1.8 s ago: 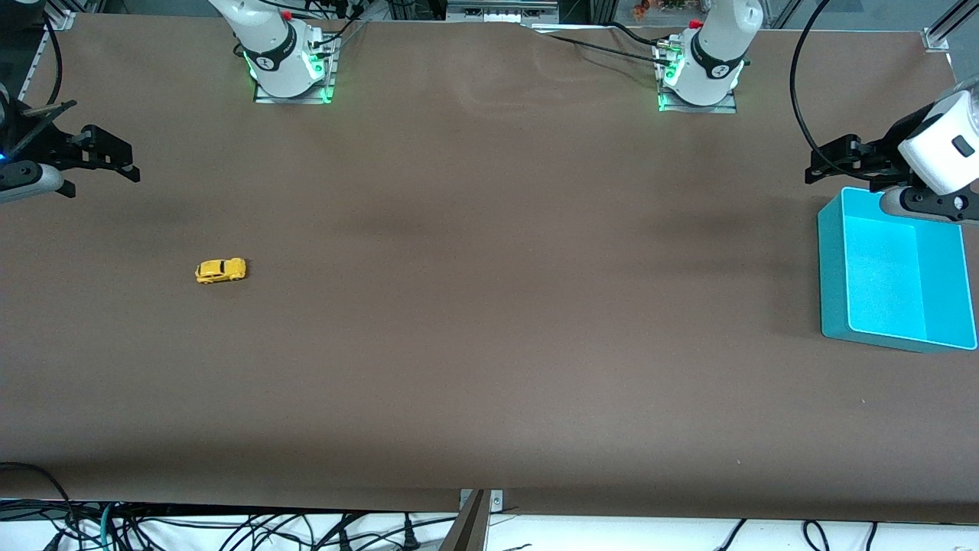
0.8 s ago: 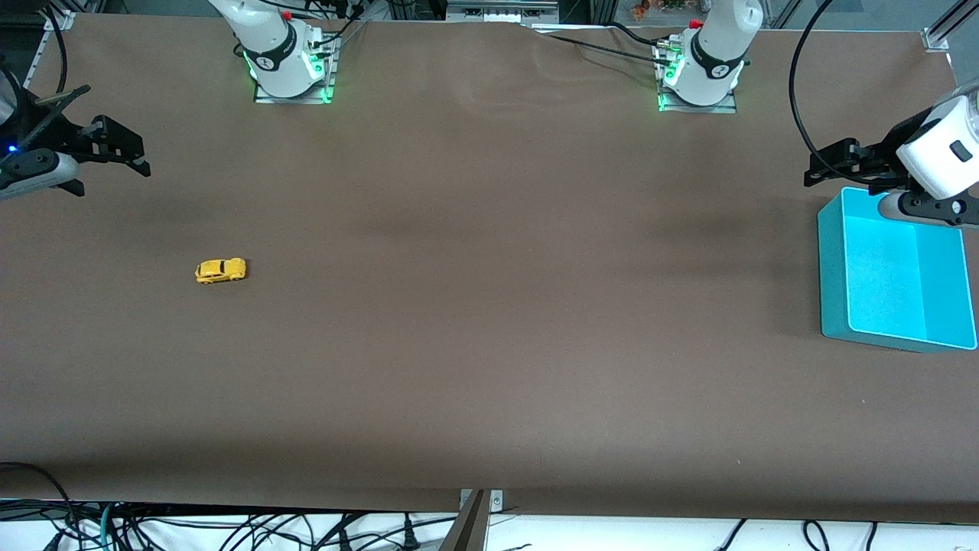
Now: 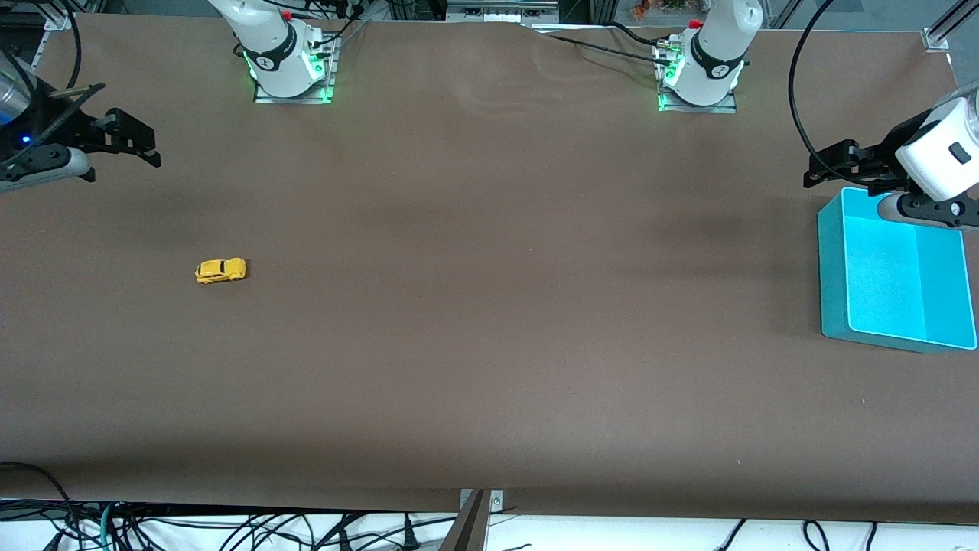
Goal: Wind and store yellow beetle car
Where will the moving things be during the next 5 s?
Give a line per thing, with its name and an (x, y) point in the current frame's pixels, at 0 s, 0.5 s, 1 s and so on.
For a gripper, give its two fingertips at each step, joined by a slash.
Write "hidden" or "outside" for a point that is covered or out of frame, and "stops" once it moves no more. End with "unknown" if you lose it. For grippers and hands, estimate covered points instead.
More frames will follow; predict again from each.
yellow beetle toy car: (220, 271) (220, 271) (220, 271) (220, 271) (220, 271) (220, 271) (220, 271) (220, 271) (222, 272) (242, 275) (267, 279)
robot's right gripper: (96, 175)/(156, 161) (110, 173)/(169, 162) (141, 202)/(195, 190) (158, 217)/(209, 203) (162, 224)/(211, 205) (185, 262)/(217, 228) (202, 283)/(213, 243) (212, 291)/(216, 253) (217, 282)/(218, 264) (235, 284)/(236, 267) (256, 288)/(258, 271)

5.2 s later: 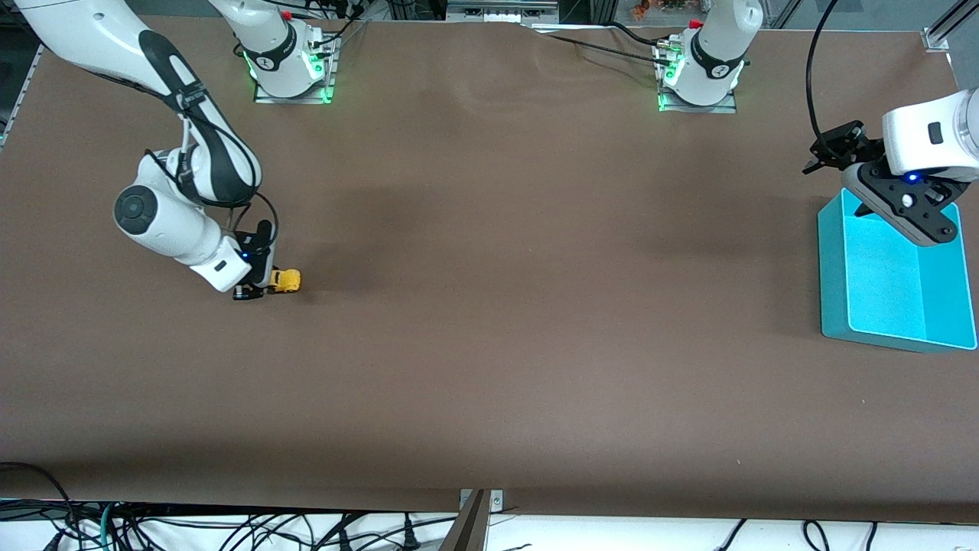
yellow beetle toy car: (275, 280) (272, 281) (269, 282) (224, 283) (202, 282) (241, 279) (386, 269) (527, 260) (617, 252) (707, 245) (791, 239)
robot's left gripper: (811, 169)/(857, 209) (813, 169)/(845, 220) (807, 177)/(827, 231) (806, 177)/(825, 232) (806, 180)/(824, 235) (804, 181)/(820, 236) (797, 186)/(812, 240) (779, 203)/(792, 254) (764, 203)/(773, 250) (780, 203)/(787, 247) (794, 210)/(802, 250)
robot's right gripper: (272, 289)/(274, 272) (287, 289)/(289, 272) (263, 291)/(266, 274) (210, 292)/(212, 275) (196, 291)/(198, 274) (208, 292)/(210, 268) (201, 315)/(206, 271) (130, 265)/(159, 216) (100, 220)/(157, 189) (111, 193)/(172, 180) (113, 185)/(173, 175)

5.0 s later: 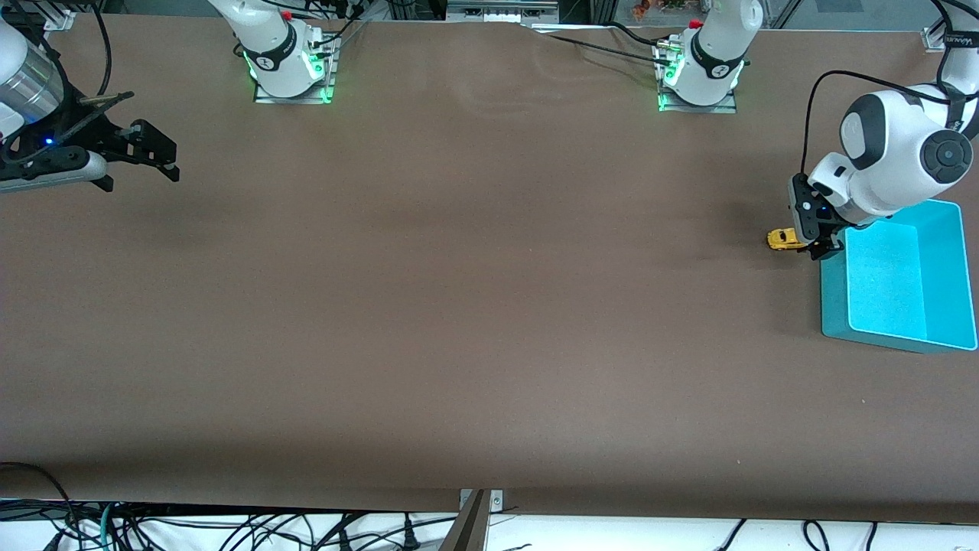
yellow beetle toy car: (791, 239) (791, 239) (791, 239) (796, 239) (813, 239) (831, 239) (858, 254) (877, 275) (875, 279) (854, 263) (849, 259)
robot's left gripper: (793, 210)/(802, 250) (799, 214)/(809, 252) (792, 220)/(803, 255) (786, 222)/(796, 254) (788, 227)/(792, 244) (815, 224)/(819, 244) (861, 245)/(864, 266) (879, 268)/(880, 288) (873, 274)/(873, 293) (845, 255)/(844, 273) (845, 249)/(844, 268)

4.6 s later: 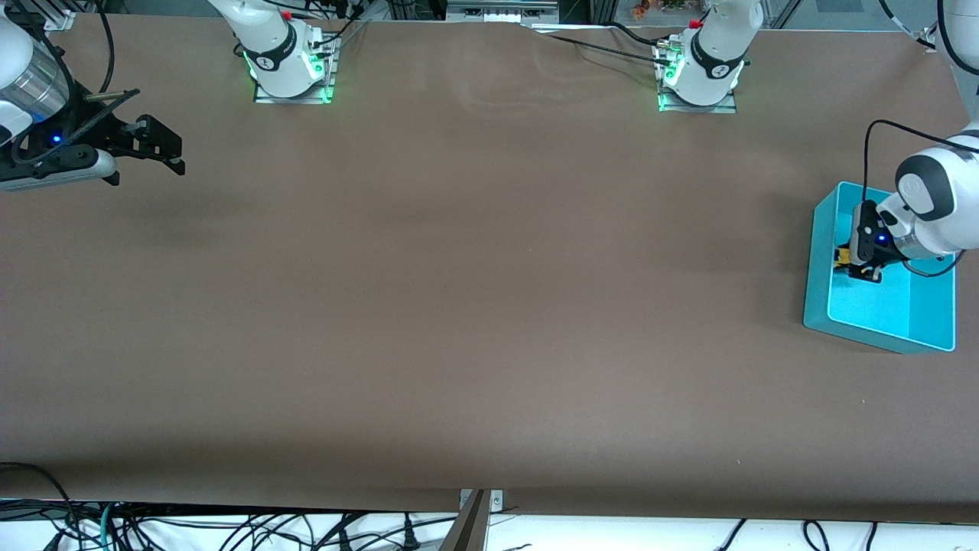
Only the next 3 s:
robot's left gripper: (841, 251)/(840, 269) (851, 249)/(850, 272) (881, 237)/(881, 280) (849, 212)/(862, 260) (806, 206)/(841, 248) (786, 212)/(838, 233) (819, 205)/(883, 216)

